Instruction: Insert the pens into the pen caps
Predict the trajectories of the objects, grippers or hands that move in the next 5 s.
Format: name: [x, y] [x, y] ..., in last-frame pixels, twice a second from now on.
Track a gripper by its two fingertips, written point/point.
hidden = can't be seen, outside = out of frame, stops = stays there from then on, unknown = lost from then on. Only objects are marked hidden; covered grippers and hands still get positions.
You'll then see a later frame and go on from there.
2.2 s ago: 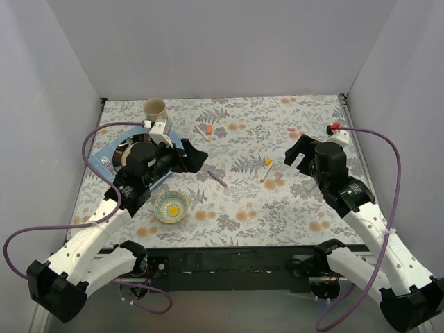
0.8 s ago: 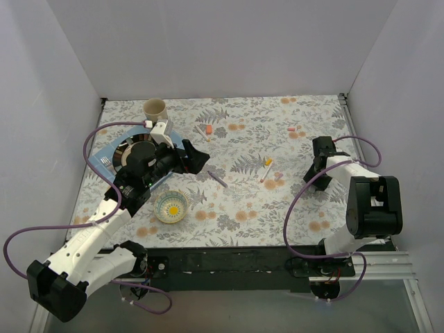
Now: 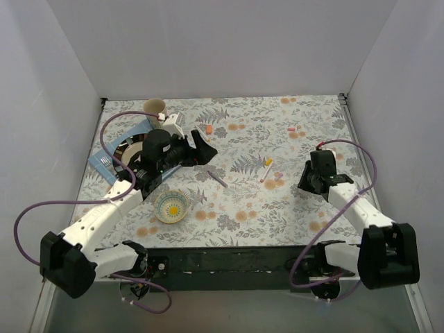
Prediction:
grey highlighter with orange tip: hidden [270, 175] [266, 179] [264, 183] [262, 186] [262, 187] [269, 180] [278, 176] [280, 176] stops
robot's left gripper: [200, 152]/[217, 151] [235, 162]/[246, 159] [257, 172]/[268, 171] [268, 175]/[270, 175] [268, 178]/[269, 179] [266, 178]/[267, 182] [234, 127]/[254, 129] [203, 127]/[219, 125] [204, 123]/[217, 123] [205, 129]/[215, 129] [210, 131]/[215, 131]
robot's right gripper: [300, 184]/[305, 186] [268, 184]/[273, 184] [263, 187]/[267, 186] [260, 189]/[266, 188] [253, 196]/[257, 192] [254, 199]/[255, 198] [261, 192]/[262, 191] [272, 189]/[273, 188] stops

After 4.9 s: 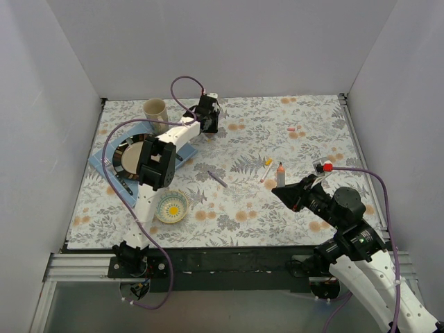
grey highlighter with orange tip: [281, 175] [286, 170] [292, 172] [295, 174] [298, 174] [300, 175] [299, 175] [301, 176] [301, 176] [303, 179] [299, 181]
robot's left gripper: [209, 130]/[214, 130] [225, 151]/[228, 155] [231, 196]/[231, 202] [228, 211]/[226, 217] [228, 185]/[230, 208] [231, 158]/[254, 168] [215, 185]/[234, 172] [208, 208]/[223, 197] [217, 212]/[232, 202] [220, 212]/[228, 208] [227, 204]/[232, 201]
robot's right gripper: [273, 188]/[275, 187] [278, 183]/[280, 182] [285, 185]/[286, 184] [287, 186]/[288, 185] [289, 186]/[291, 185] [289, 188]/[291, 187] [289, 188]/[291, 187] [291, 188]/[293, 187] [291, 188]/[293, 187] [293, 191]/[295, 190] [290, 193]/[292, 192]

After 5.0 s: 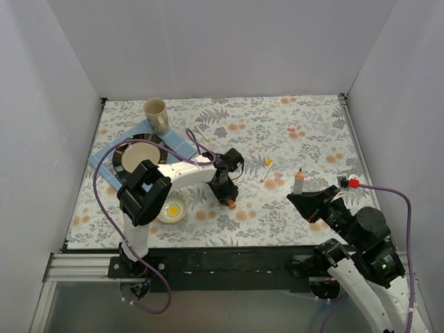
grey highlighter with orange tip: [299, 181] [272, 192] [256, 195] [251, 194] [249, 194] [248, 193] [248, 193] [247, 192] [246, 192] stops
orange cap: [231, 203] [235, 179] [237, 170] [238, 173] [238, 176] [239, 177] [239, 177] [239, 178] [238, 178] [240, 183] [241, 187]
robot's left gripper: [227, 204]/[232, 201] [231, 180]/[236, 176] [232, 169]/[237, 165] [235, 171]/[239, 167] [235, 174]/[240, 171] [236, 174]/[241, 171] [236, 177]/[240, 174] [236, 177]/[241, 174] [234, 175]/[239, 172] [236, 179]/[240, 176] [239, 185]/[244, 183]
robot's right gripper: [289, 194]/[291, 193] [263, 211]/[264, 210] [252, 208]/[253, 208] [247, 209]/[248, 208] [245, 206]/[246, 206] [244, 207]/[245, 206] [243, 204]/[244, 203] [244, 204]/[244, 203] [243, 206]/[244, 205] stops

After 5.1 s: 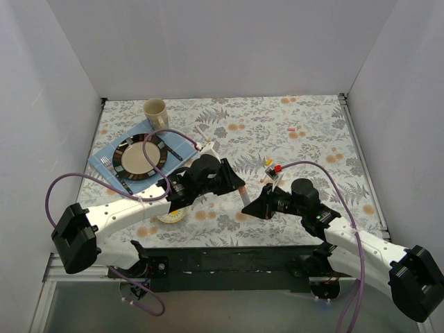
grey highlighter with orange tip: [244, 195] [247, 188] [249, 182] [251, 180] [253, 179] [252, 183] [251, 187] [247, 184] [245, 181] [249, 188] [249, 199]
orange cap: [241, 188] [244, 179] [247, 171] [249, 170] [251, 169] [250, 174] [249, 178] [245, 175] [243, 172] [250, 177] [250, 187]
robot's left gripper: [239, 185]/[244, 184] [243, 191]/[262, 195] [242, 182]/[255, 196] [248, 174]/[262, 191] [244, 174]/[258, 190] [243, 164]/[257, 177] [251, 166]/[256, 173] [251, 172]/[253, 174] [248, 164]/[249, 167] [256, 169]/[258, 170] [251, 189]/[254, 188]
robot's right gripper: [243, 208]/[244, 207] [243, 201]/[244, 200] [245, 196]/[246, 195] [247, 196]/[248, 194] [248, 196]/[249, 194] [247, 199]/[247, 197] [246, 201]/[246, 199] [244, 201]/[244, 199] [241, 194]/[241, 192] [257, 202]/[265, 189] [269, 198]/[283, 190]

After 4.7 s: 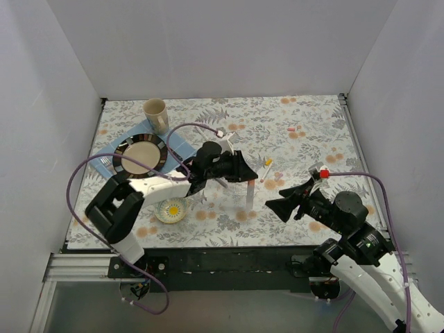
orange cap: [251, 182] [248, 190] [246, 189] [243, 189] [247, 188] [247, 189] [248, 189] [248, 189] [248, 189] hidden [248, 189]
thin white pen with pink tip: [266, 173] [266, 173] [266, 173] [266, 173] [266, 173] hidden hidden [244, 180] [244, 180] [242, 175] [241, 194]
robot's left gripper: [254, 176]/[257, 176] [249, 187]/[253, 186] [237, 180]/[256, 177] [202, 149]/[226, 149] [183, 151]/[210, 152] [181, 151]/[208, 152] [196, 161]/[217, 161] [227, 176]/[242, 174] [242, 174]/[251, 174] [247, 179]/[248, 179] [247, 193]/[249, 193]
robot's right gripper: [266, 201]/[278, 191] [268, 198]/[282, 190] [266, 192]/[281, 189] [269, 170]/[278, 175] [263, 172]/[270, 176] [264, 177]/[268, 179] [262, 185]/[262, 185] [248, 191]/[248, 191] [245, 188]/[245, 188] [242, 187]/[242, 187] [244, 180]/[255, 178]

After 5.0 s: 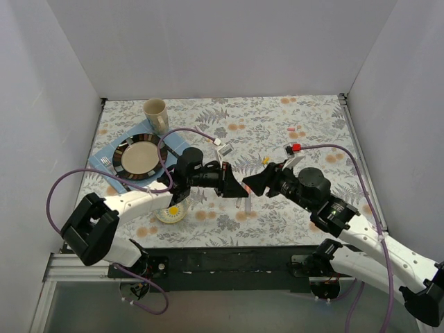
thin white pen with pink tip: [241, 196] [239, 196] [239, 195] [240, 191] [232, 186] [214, 166] [210, 163] stops
small pink cap: [291, 129] [291, 129] [291, 129] [291, 129] hidden hidden [291, 129] [291, 129] [292, 131] [293, 173] [292, 198]
robot's left gripper: [247, 194]/[248, 195] [247, 196]/[248, 197] [248, 193]/[249, 195] [248, 194]/[249, 196] [241, 185]/[242, 186] [219, 168]/[221, 169] [214, 166]/[216, 167] stops
robot's right gripper: [244, 179]/[255, 176] [241, 176]/[242, 175] [242, 173]/[242, 173] [243, 170]/[243, 170] [243, 151]/[258, 150] [284, 126]/[299, 129] [287, 123]/[300, 126] [290, 127]/[296, 128] [291, 129]/[295, 130] [294, 171]/[298, 172] [293, 185]/[299, 187]

